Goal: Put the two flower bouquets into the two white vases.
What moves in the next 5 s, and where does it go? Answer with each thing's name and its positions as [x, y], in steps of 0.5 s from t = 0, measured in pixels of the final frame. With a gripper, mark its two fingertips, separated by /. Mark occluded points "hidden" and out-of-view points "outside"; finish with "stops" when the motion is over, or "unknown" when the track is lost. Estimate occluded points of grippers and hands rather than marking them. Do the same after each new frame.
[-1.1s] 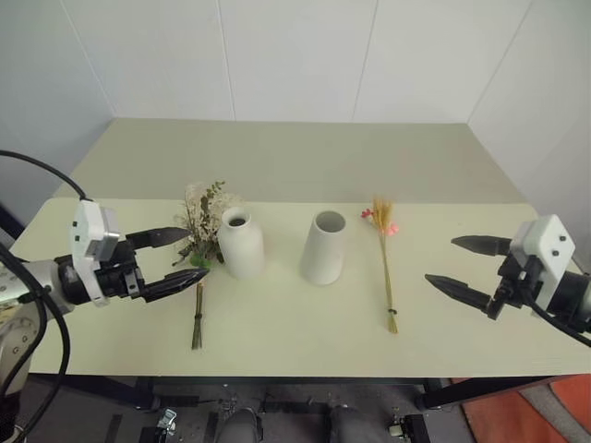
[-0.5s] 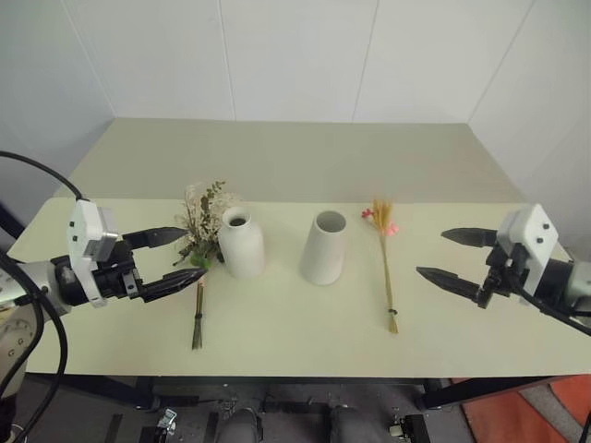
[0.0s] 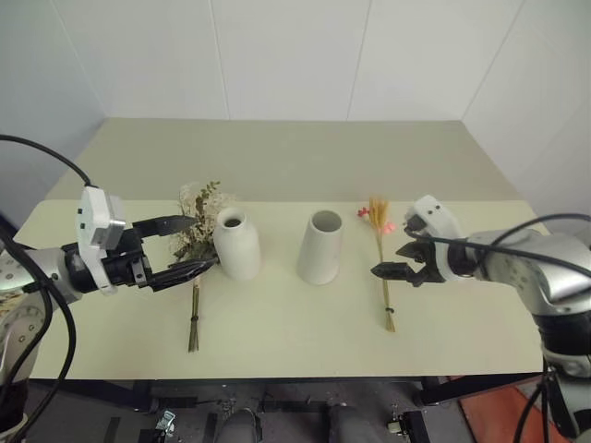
wheat bouquet with pink flowers: [384, 254] [387, 251] [392, 198] [374, 58] [323, 104] [306, 163] [304, 164] [305, 164] stops
rose and white flower bouquet: [197, 253] [197, 253] [197, 253] [197, 253] [197, 253] [197, 253] [192, 250] [194, 217] [215, 145] [235, 74] [234, 75]
left gripper: [198, 221]/[217, 260] [195, 234]/[214, 274] [194, 228]/[215, 269] [197, 219]/[214, 261] [194, 219]/[214, 258] [183, 234]/[208, 263] [177, 265]/[195, 287] [178, 247]/[189, 265] [209, 189]/[219, 200] [239, 131]/[249, 135] [236, 132]/[247, 136]
right gripper: [395, 252]/[370, 270] [387, 257]/[380, 262] [397, 198]/[391, 203] [373, 60]/[366, 64] [332, 146]/[319, 151] [356, 196]/[330, 218] [369, 190]/[348, 223] [371, 187]/[349, 220] [375, 187]/[351, 219] [380, 186]/[354, 218] [382, 189]/[356, 219]

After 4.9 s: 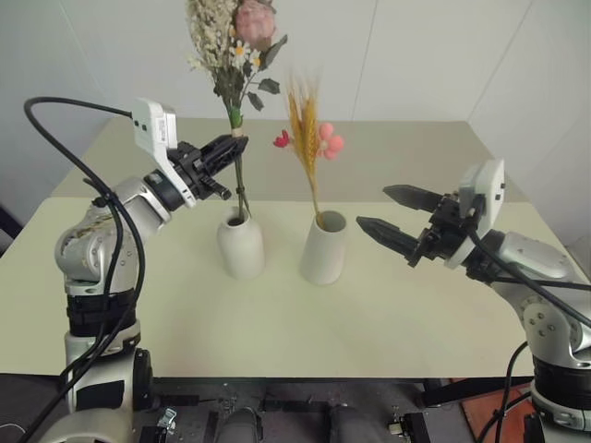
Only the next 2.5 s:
rose and white flower bouquet: [235, 78] [228, 63] [226, 76] [228, 102] [230, 129] [231, 150]
left gripper: [237, 136]/[248, 139] [233, 119]/[243, 123] [230, 132]/[241, 137] [211, 170]/[227, 186] [192, 208]/[212, 236] [177, 238]/[200, 275]
right gripper: [382, 189]/[356, 220] [382, 189]/[356, 219] [382, 189]/[356, 219] [390, 196]/[365, 225] [397, 203]/[374, 232] [409, 210]/[387, 240]

